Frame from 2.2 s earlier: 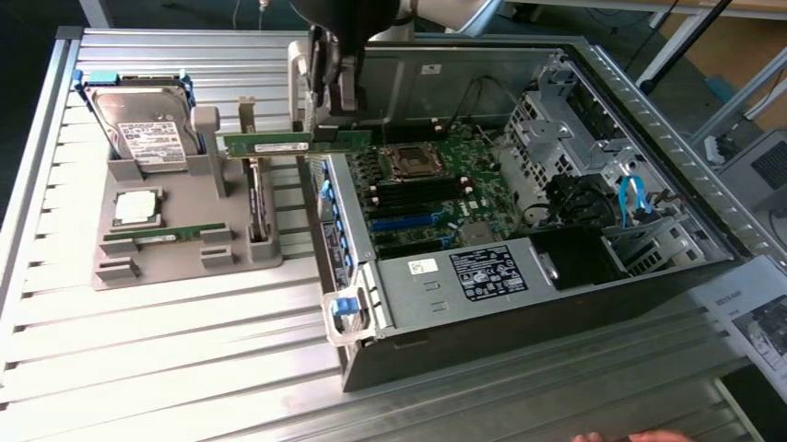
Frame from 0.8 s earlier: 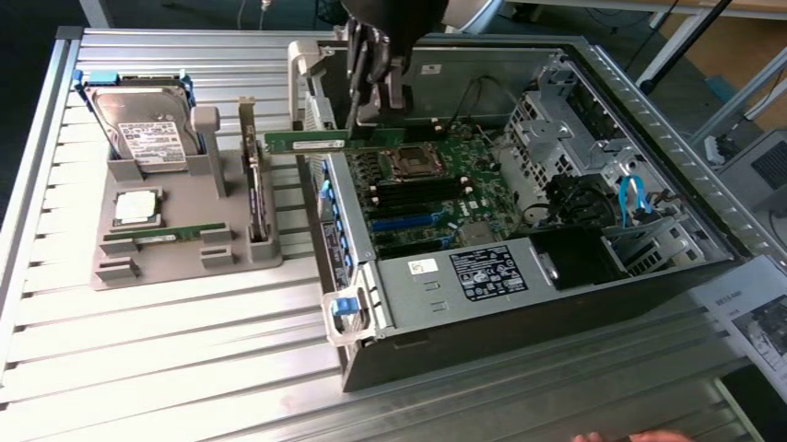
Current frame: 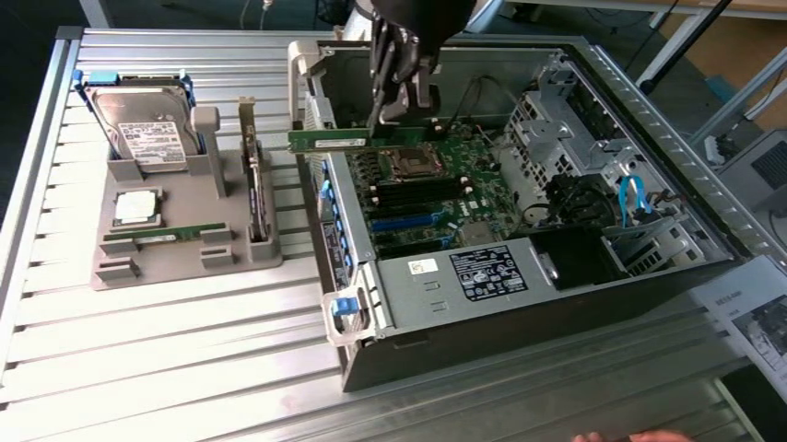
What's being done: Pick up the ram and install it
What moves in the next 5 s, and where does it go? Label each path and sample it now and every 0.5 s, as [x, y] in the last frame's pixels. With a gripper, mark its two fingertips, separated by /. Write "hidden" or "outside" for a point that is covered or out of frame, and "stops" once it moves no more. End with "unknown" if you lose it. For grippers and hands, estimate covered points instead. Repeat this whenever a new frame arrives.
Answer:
green RAM stick: [357, 138] [371, 137] [385, 136] [399, 136] [413, 135] [425, 134] [436, 133] [448, 132] stops
gripper: [355, 145]/[356, 147] [369, 144]/[370, 146] [385, 143]/[386, 145] [399, 142]/[399, 144] [416, 141]/[416, 143] [429, 140]/[430, 142] [441, 139]/[442, 141] [452, 138]/[453, 140] stops

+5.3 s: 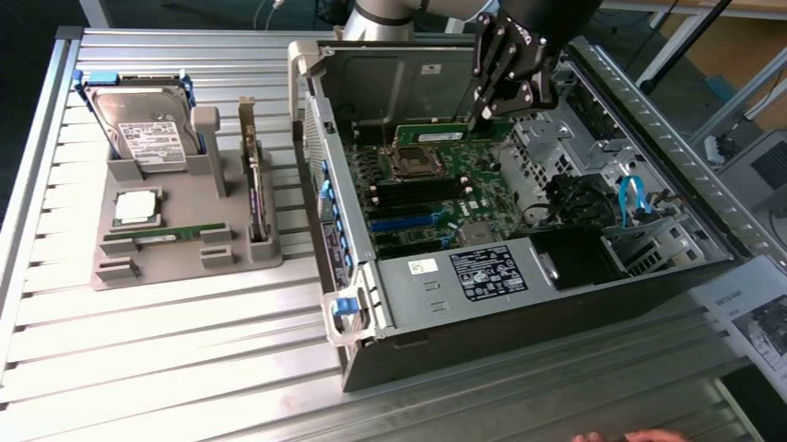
green RAM stick: [454, 131] [457, 131] [461, 131] [464, 131] [464, 129] [463, 127] [460, 123] [458, 118] stops
gripper: [457, 138]/[458, 140] [460, 138]/[460, 140] [467, 137]/[468, 139] [470, 137]/[470, 139] [470, 137]/[470, 138] [467, 132]/[468, 134] [465, 127]/[465, 129] [462, 122]/[463, 124] stops

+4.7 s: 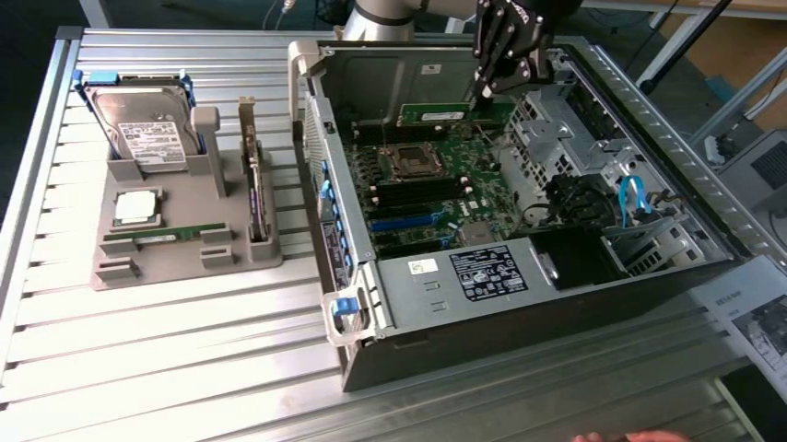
green RAM stick: [455, 113] [454, 115] [453, 119] [452, 122] [451, 124] [451, 124] [450, 126] [449, 129] [447, 134] [446, 138] [444, 143]
gripper: [459, 116]/[460, 118] [458, 119]/[459, 121] [456, 124]/[457, 125] [455, 127]/[456, 129] [455, 128]/[455, 130] [455, 128]/[455, 130] [454, 129]/[455, 130] [453, 134]/[453, 135] [451, 138]/[451, 140] [449, 144]/[449, 145] [447, 149]/[447, 150]

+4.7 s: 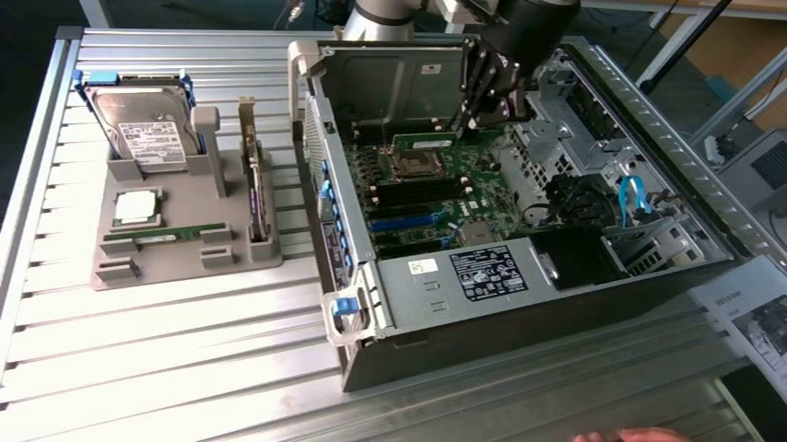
green RAM stick: [445, 140] [443, 145] [441, 149] [440, 154] [438, 158] [437, 163] [436, 167] [434, 171] [432, 174] stops
gripper: [448, 146]/[448, 147] [446, 151]/[446, 153] [444, 157]/[444, 158] [442, 161]/[443, 163] [440, 166]/[441, 167] [438, 171]/[439, 172] [437, 175]/[437, 176] [435, 179]/[436, 180] [434, 183]/[434, 184] [433, 186]/[433, 188] [432, 189]/[432, 190]

